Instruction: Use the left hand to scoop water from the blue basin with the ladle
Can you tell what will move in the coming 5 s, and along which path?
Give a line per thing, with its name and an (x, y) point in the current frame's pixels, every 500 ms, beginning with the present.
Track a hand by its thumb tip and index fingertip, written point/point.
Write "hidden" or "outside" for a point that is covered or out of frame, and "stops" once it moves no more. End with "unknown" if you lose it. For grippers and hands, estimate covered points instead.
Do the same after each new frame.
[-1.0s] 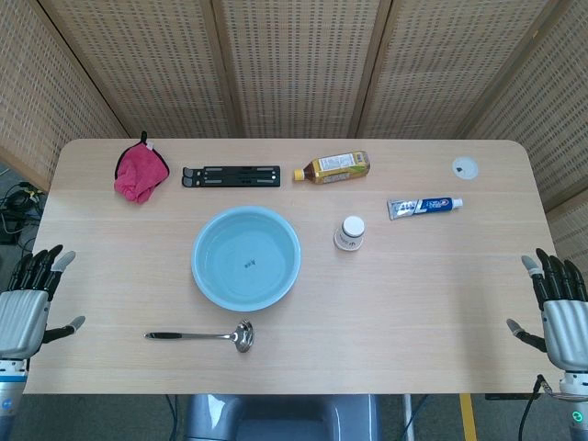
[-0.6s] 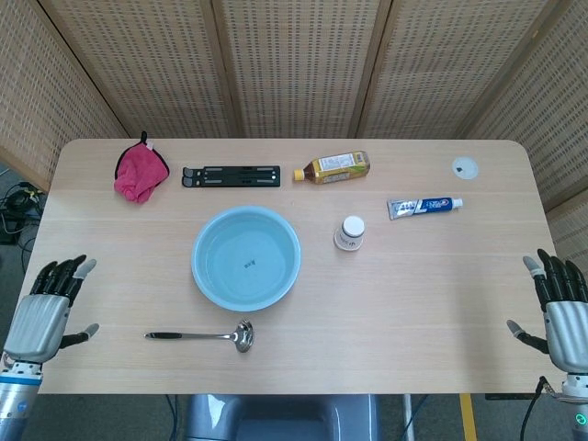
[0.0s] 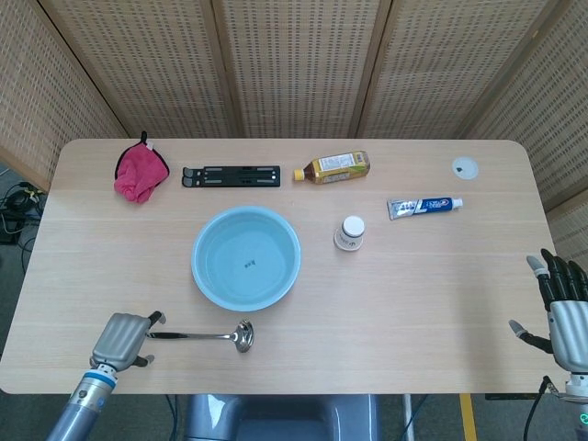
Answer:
steel ladle with black handle: (204, 336) (204, 336) (204, 336) (204, 336) (203, 339) (201, 342) (197, 336) (196, 317) (202, 267) (214, 243) (222, 243)
left robot hand: (152, 357)/(164, 321) (172, 348)/(180, 328) (180, 344)/(186, 329) (184, 342)/(189, 330) (185, 341)/(190, 329) (184, 340)/(190, 328) (180, 333)/(185, 322) (177, 312)/(183, 300) (186, 263)/(191, 251) (199, 242)/(205, 230) (211, 241)/(216, 230)
right robot hand: (511, 322)/(528, 257) (512, 321)/(530, 256) (512, 321)/(529, 256) (512, 321)/(530, 257) (513, 322)/(531, 257) (513, 322)/(531, 256) (512, 322)/(529, 257) (511, 322)/(529, 257) (513, 320)/(531, 255) (518, 317)/(538, 253) (522, 315)/(545, 251)

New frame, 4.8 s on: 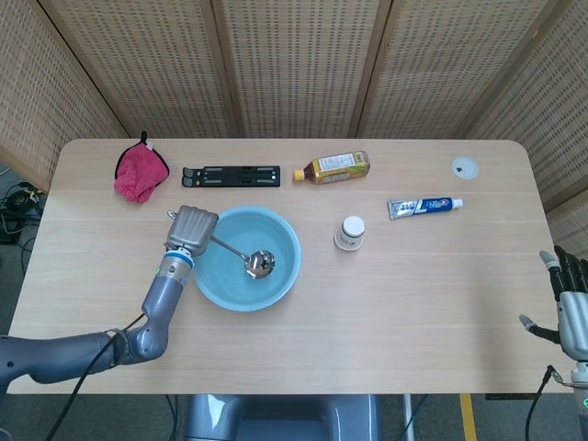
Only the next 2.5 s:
steel ladle with black handle: (220, 243) (224, 243) (226, 244) (229, 243) (231, 237) (231, 231)
left robot hand: (207, 241)/(212, 230) (215, 242)/(220, 231) (221, 245)/(226, 234) (225, 244)/(231, 233) (226, 237)/(231, 226) (225, 231)/(231, 219)

